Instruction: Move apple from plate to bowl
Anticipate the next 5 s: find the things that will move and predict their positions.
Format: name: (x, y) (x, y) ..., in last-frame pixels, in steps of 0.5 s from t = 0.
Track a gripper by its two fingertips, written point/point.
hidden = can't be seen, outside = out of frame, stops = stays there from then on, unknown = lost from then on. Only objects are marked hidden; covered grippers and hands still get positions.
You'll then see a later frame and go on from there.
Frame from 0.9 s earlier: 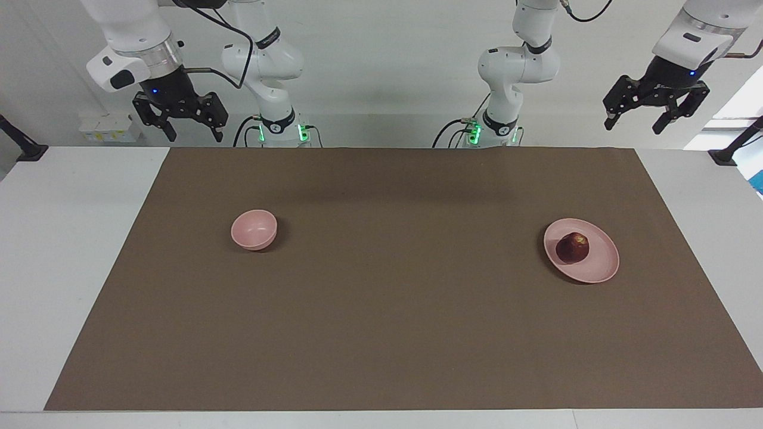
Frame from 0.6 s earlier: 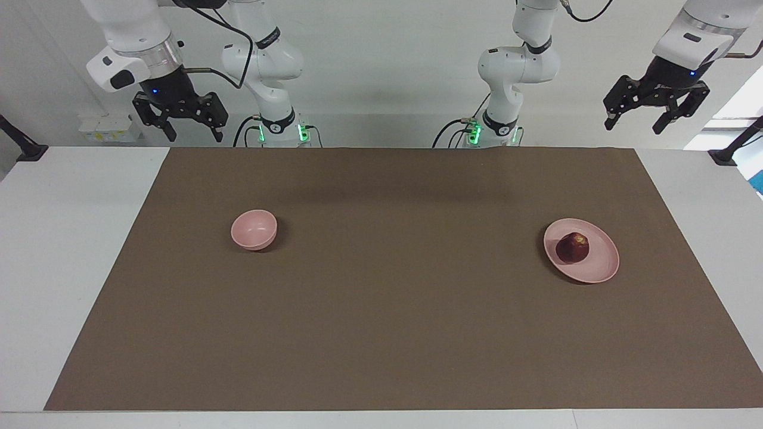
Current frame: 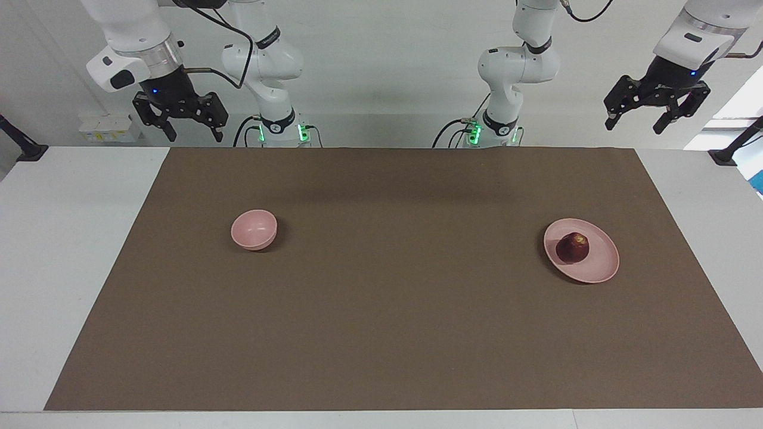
dark red apple: (572, 248) (572, 248) (572, 248) (572, 248) (572, 248) (579, 251) (559, 241) (495, 221) (431, 207) (401, 199) (398, 196)
robot's left gripper: (612, 127)/(657, 130) (608, 143)/(652, 146) (592, 202)/(630, 203) (571, 232)/(606, 233) (559, 249)/(591, 249) (564, 253)/(589, 253) (561, 244)/(586, 245) (483, 222)/(505, 226) (412, 198)/(431, 205) (390, 195)/(409, 204) (387, 194)/(406, 203)
robot's right gripper: (175, 138)/(218, 139) (175, 138)/(218, 139) (175, 138)/(218, 139) (171, 136)/(214, 137) (189, 143)/(229, 146) (237, 161)/(271, 170) (289, 183)/(314, 197) (330, 190)/(348, 209) (366, 200)/(379, 223) (376, 198)/(389, 222) (387, 195)/(398, 214)

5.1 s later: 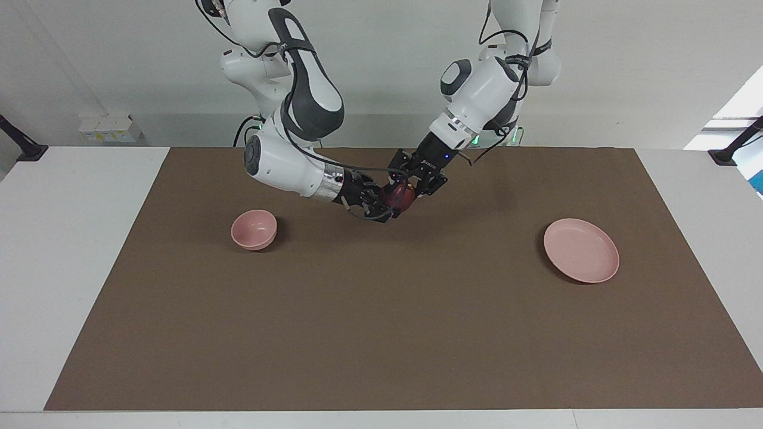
dark red apple: (398, 195) (397, 194) (371, 208) (311, 218) (257, 221) (255, 227) stops
robot's left gripper: (387, 193)/(406, 202) (385, 191)/(406, 201) (384, 187)/(412, 201) (403, 192)/(433, 204) (458, 181)/(494, 188) (497, 174)/(535, 179) (534, 174)/(576, 176) (591, 154)/(636, 157) (602, 149)/(648, 153) stops
robot's right gripper: (387, 195)/(397, 213) (387, 194)/(396, 211) (365, 205)/(374, 222) (295, 220)/(307, 235) (240, 221)/(255, 233) (234, 232)/(252, 244) (204, 222)/(236, 231) (175, 184)/(216, 187) (171, 150)/(213, 154) stops

